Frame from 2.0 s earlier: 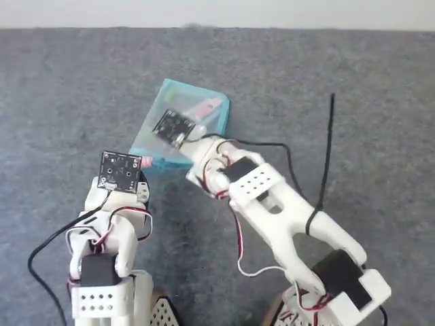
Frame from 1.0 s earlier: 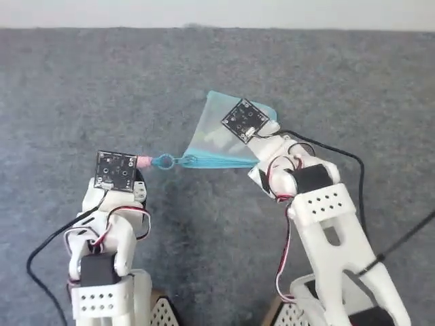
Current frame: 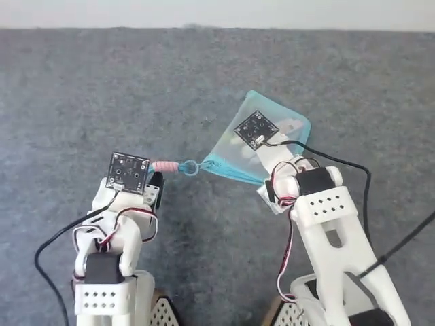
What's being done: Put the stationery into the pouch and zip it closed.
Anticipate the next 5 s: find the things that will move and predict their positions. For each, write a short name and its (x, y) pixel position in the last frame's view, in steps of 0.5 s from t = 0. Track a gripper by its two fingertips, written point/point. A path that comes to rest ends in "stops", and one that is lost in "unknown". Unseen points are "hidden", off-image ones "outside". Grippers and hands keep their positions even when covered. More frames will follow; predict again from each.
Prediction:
blue mesh zipper pouch: (259, 141) (255, 148) (254, 141) (254, 143) (254, 144) (256, 147) (256, 153) (256, 153) (257, 153) (259, 162) (260, 168)
green and pink glue stick: (273, 138) (273, 139) (271, 134) (271, 134) (271, 136) (271, 140) (269, 146) (273, 144) (273, 142) (273, 149) (273, 155)
white pen: (262, 131) (264, 134) (262, 130) (261, 132) (261, 132) (262, 135) (260, 142) (262, 139) (262, 138) (263, 145) (264, 149)
left gripper: (139, 165)/(147, 165) (130, 163)/(141, 164) (116, 162)/(141, 162) (119, 159)/(158, 153) (118, 159)/(168, 151) (109, 158)/(159, 148) stops
right gripper: (269, 166)/(274, 162) (255, 175)/(260, 170) (254, 168)/(258, 164) (259, 176)/(268, 170) (254, 188)/(282, 166) (255, 190)/(296, 161) (254, 201)/(294, 168) (260, 190)/(274, 177) (259, 192)/(285, 173) (267, 196)/(308, 169) (277, 192)/(317, 169)

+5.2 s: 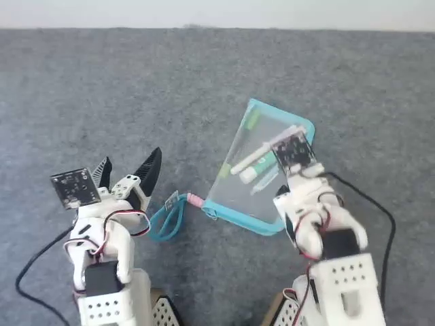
left gripper: (107, 156)/(159, 147) (123, 163)/(172, 157) (132, 190)/(179, 185) (133, 194)/(180, 187) stops
right gripper: (280, 188)/(314, 170) (286, 201)/(303, 191) (289, 213)/(297, 209) stops

